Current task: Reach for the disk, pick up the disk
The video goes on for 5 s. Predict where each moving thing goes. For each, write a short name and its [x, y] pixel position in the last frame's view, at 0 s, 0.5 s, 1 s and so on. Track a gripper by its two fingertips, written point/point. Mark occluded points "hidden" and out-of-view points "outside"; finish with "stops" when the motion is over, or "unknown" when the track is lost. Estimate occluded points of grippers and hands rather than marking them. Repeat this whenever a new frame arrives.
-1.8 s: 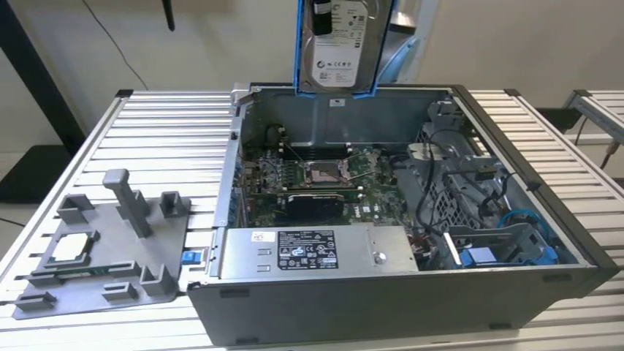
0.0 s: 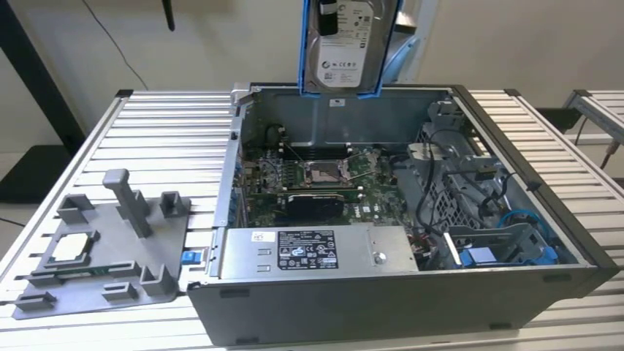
hard disk in blue caddy: [348, 35] [360, 36] [372, 36] [384, 37] [392, 37] [397, 38] [401, 39] [404, 40] [408, 41] [411, 42] [415, 44]
gripper: [329, 28]/[329, 28] [333, 29]/[333, 29] [344, 30]/[344, 30] [363, 32]/[363, 32] [376, 33]/[376, 33] [377, 33]/[377, 33] [377, 33]/[377, 33] [379, 33]/[379, 33] [382, 35]/[382, 35] [388, 37]/[388, 37] [395, 41]/[395, 41]

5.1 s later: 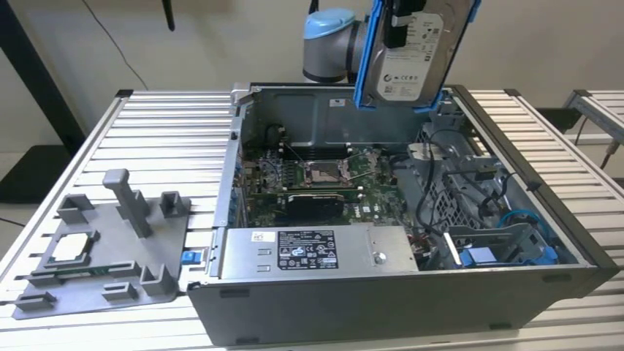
hard disk in blue caddy: [416, 44] [423, 49] [429, 55] [434, 59] [438, 65] [442, 70] [450, 79] [464, 87] [480, 93] [498, 98] [519, 103]
gripper: [396, 41]/[396, 41] [401, 45]/[401, 45] [404, 50]/[404, 50] [408, 55]/[408, 55] [410, 59]/[410, 59] [414, 65]/[414, 65] [421, 75]/[421, 75] [433, 83]/[433, 83] [451, 90]/[451, 90] [469, 98]/[469, 98] [490, 103]/[490, 103]

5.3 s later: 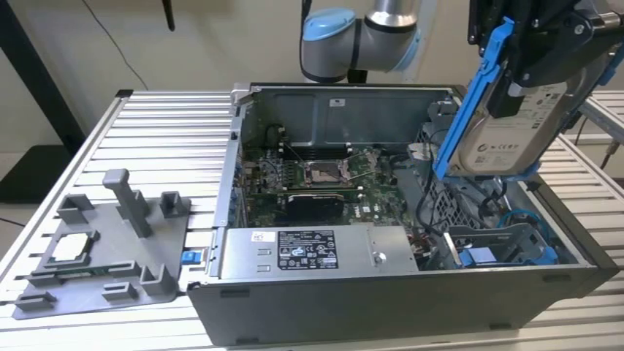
hard disk in blue caddy: [532, 106] [542, 108] [548, 110] [549, 113] [551, 116] [553, 118] [555, 123] [557, 132] [557, 143] [558, 155] [560, 167]
gripper: [503, 106]/[503, 106] [512, 108]/[512, 108] [512, 108]/[512, 108] [512, 108]/[512, 108] [514, 111]/[514, 111] [517, 117]/[517, 117] [519, 122]/[519, 122] [520, 130]/[520, 130] [521, 143]/[521, 143] [524, 155]/[524, 155] [527, 165]/[527, 165]

